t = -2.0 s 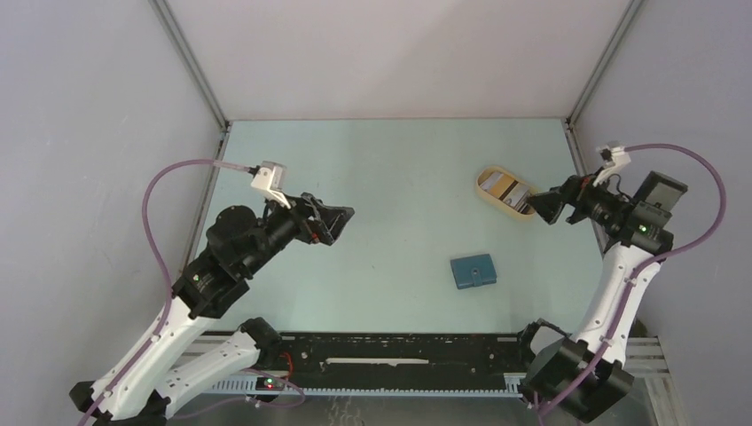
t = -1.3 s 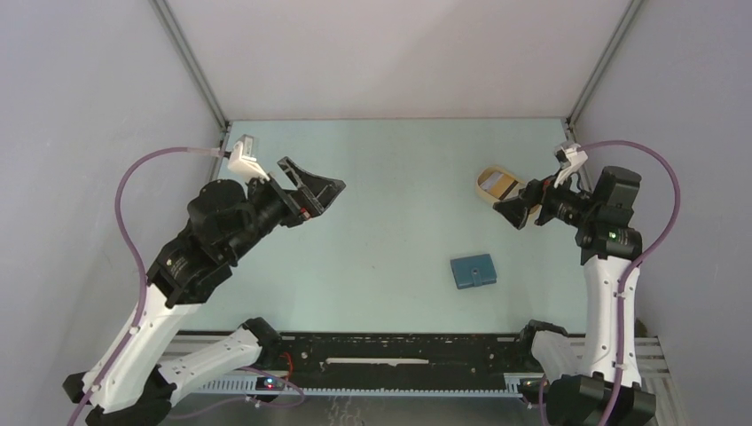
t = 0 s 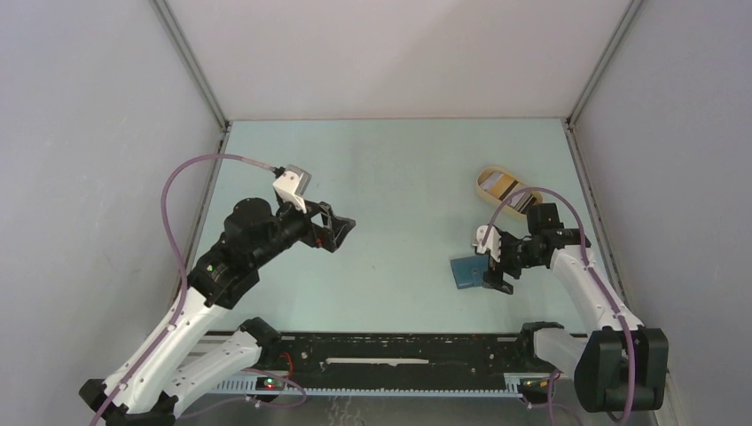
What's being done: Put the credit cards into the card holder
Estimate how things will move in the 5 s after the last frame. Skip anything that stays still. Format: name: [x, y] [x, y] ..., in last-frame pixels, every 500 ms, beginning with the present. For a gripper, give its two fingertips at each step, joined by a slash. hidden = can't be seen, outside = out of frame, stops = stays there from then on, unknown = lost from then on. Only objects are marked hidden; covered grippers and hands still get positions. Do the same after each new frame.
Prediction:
blue card holder: [474, 271] [472, 271] [459, 275] [431, 277] [422, 278] stops
robot's left gripper: [324, 207]/[354, 221] [323, 205]/[353, 220] [322, 205]/[352, 219] [319, 204]/[350, 217] [319, 208]/[349, 219] [336, 232]/[360, 237] [362, 249]/[385, 253] [374, 256]/[394, 257] [377, 260]/[395, 259] [379, 263]/[395, 262] [393, 275]/[404, 274]
robot's right gripper: [483, 285]/[485, 254] [492, 278]/[496, 253] [481, 280]/[480, 263] [445, 269]/[441, 259] [445, 267]/[440, 241] [445, 286]/[442, 251] [443, 295]/[438, 263] [442, 298]/[438, 268] [437, 300]/[432, 270] [430, 297]/[428, 272] [428, 291]/[431, 273]

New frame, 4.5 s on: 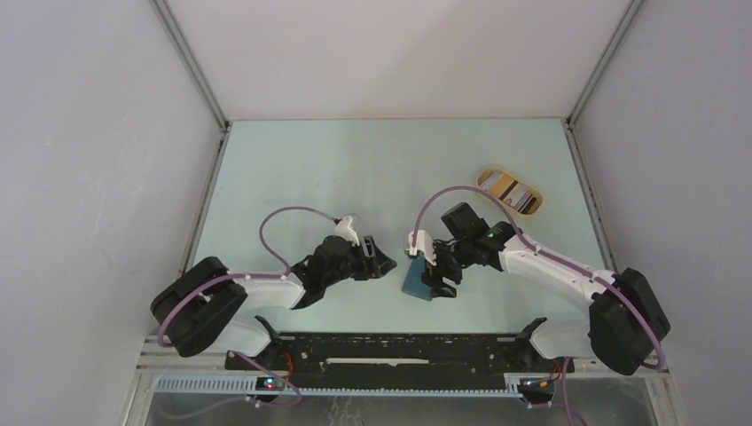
robot's left gripper: [380, 264]/[395, 263] [394, 275]/[405, 274] [402, 279]/[409, 278] [405, 278]/[406, 278] [396, 265]/[412, 267] [396, 276]/[417, 281] [403, 275]/[423, 283] [408, 272]/[429, 280] [416, 271]/[416, 271] [396, 274]/[396, 274] [396, 276]/[396, 276]
robot's right gripper: [429, 296]/[429, 272] [427, 290]/[431, 273] [424, 279]/[425, 274] [427, 276]/[427, 276] [437, 273]/[437, 273] [433, 274]/[433, 274] [433, 274]/[433, 274] [434, 274]/[434, 274] [436, 271]/[436, 271] [447, 247]/[447, 247] [461, 260]/[463, 255]

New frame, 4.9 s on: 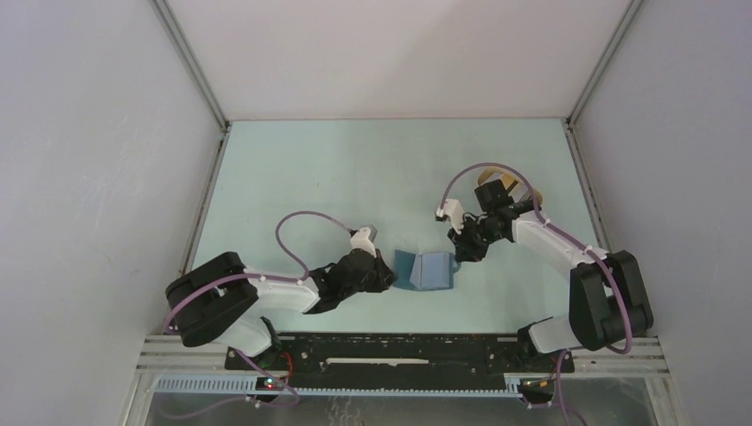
blue card holder: [424, 271] [426, 275] [427, 277] [427, 277] [427, 278] [428, 279] [436, 287] stops
robot's left gripper: [396, 276]/[396, 276] [397, 277]/[397, 277] [400, 277]/[400, 277] [400, 278]/[400, 278] [400, 280]/[400, 280] [401, 281]/[401, 281] [409, 284]/[409, 284] [392, 281]/[401, 281] [399, 278]/[406, 281] [435, 284]/[440, 287] [422, 285]/[430, 290]
robot's right gripper: [457, 259]/[458, 257] [456, 260]/[459, 246] [448, 290]/[446, 284] [453, 291]/[451, 286] [453, 294]/[450, 287] [454, 302]/[448, 284] [443, 300]/[437, 278] [442, 295]/[438, 277] [449, 283]/[448, 270] [456, 278]/[457, 268] [459, 282]/[460, 272]

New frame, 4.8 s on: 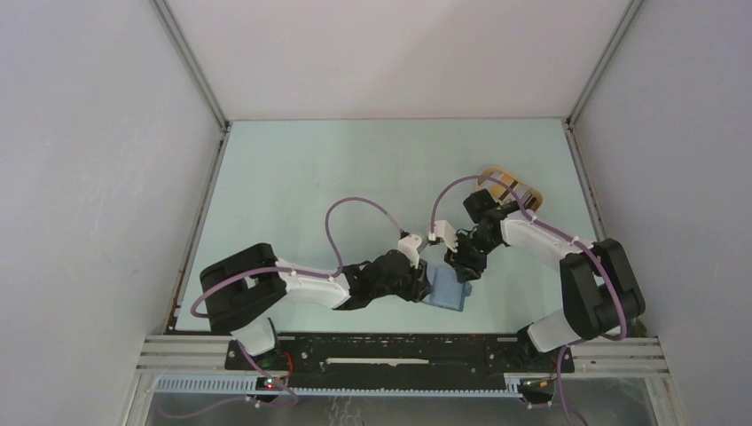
robot's right gripper: [459, 281]/[460, 271] [458, 282]/[459, 269] [453, 279]/[456, 266] [446, 274]/[451, 260] [452, 271]/[455, 265] [450, 279]/[455, 276] [452, 281]/[458, 279] [452, 280]/[458, 279] [446, 278]/[452, 277] [436, 272]/[441, 273] [429, 271]/[433, 273]

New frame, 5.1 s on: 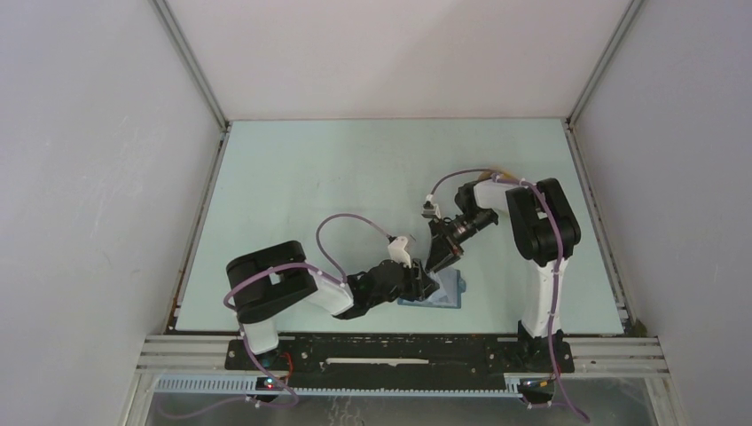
robot's left gripper: [429, 284]/[438, 286] [422, 283]/[431, 284] [405, 280]/[414, 280] [396, 270]/[403, 273] [414, 289]/[424, 299] [419, 289]/[431, 297] [420, 289]/[432, 298] [419, 290]/[432, 299] [420, 288]/[438, 299] stops
robot's right gripper: [426, 270]/[429, 273] [439, 257]/[443, 254] [450, 289]/[451, 278] [453, 300]/[450, 286] [456, 296]/[454, 283] [446, 273]/[449, 269] [446, 277]/[452, 275] [447, 280]/[454, 279] [445, 281]/[452, 281] [440, 280]/[446, 282] [432, 277]/[437, 279]

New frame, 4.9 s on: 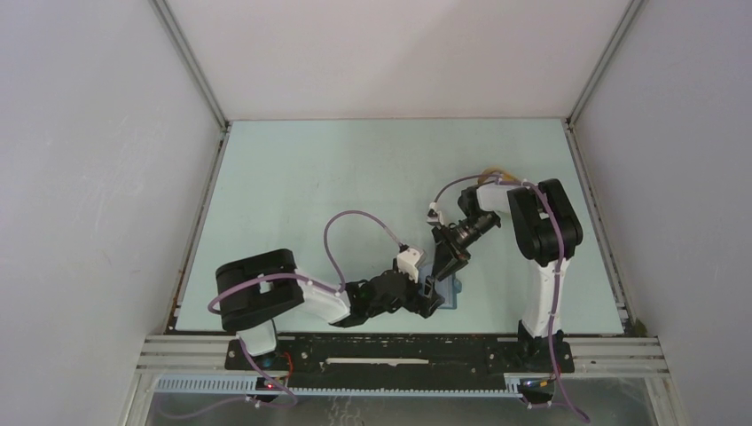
robot's left gripper: [423, 286]/[443, 299] [424, 285]/[434, 290] [423, 285]/[431, 288] [423, 285]/[431, 289] [423, 285]/[431, 289] [424, 286]/[432, 289] [424, 286]/[436, 292] [425, 285]/[442, 294] [425, 286]/[432, 289] stops
robot's right gripper: [433, 277]/[438, 279] [431, 274]/[436, 277] [445, 266]/[450, 266] [443, 279]/[450, 280] [443, 279]/[449, 280] [442, 279]/[448, 281] [435, 278]/[441, 280] [429, 275]/[434, 278] [423, 277]/[428, 280] [437, 268]/[440, 265] [435, 274]/[435, 274]

